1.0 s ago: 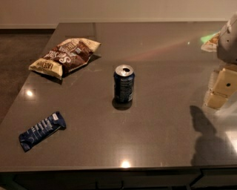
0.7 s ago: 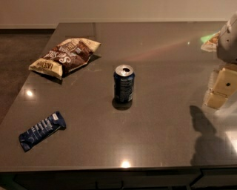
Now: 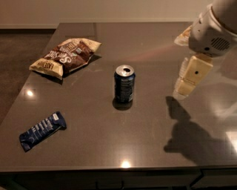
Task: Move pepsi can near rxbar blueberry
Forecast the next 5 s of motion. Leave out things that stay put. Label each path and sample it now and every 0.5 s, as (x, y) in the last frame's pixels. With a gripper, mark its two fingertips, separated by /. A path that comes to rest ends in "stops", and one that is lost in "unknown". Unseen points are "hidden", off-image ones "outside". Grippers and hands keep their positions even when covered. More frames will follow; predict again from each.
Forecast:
blue Pepsi can: (124, 84) (124, 84) (124, 84) (124, 84) (124, 84) (124, 82) (115, 84) (100, 88) (86, 93) (81, 100) (77, 107)
robot gripper: (178, 97)/(176, 42) (153, 93)/(154, 43) (127, 89)/(132, 44) (123, 90)/(126, 50) (121, 88)/(121, 62) (122, 86)/(120, 66) (114, 89)/(110, 70) (100, 94)/(96, 73) (87, 99)/(82, 76) (82, 107)/(76, 83) (77, 115)/(70, 91)

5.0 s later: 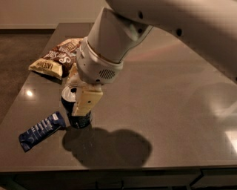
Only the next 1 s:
blue Pepsi can: (77, 107) (75, 112) (73, 116)
robot gripper: (77, 115)/(70, 91) (75, 119)/(67, 95) (73, 123)/(66, 99)

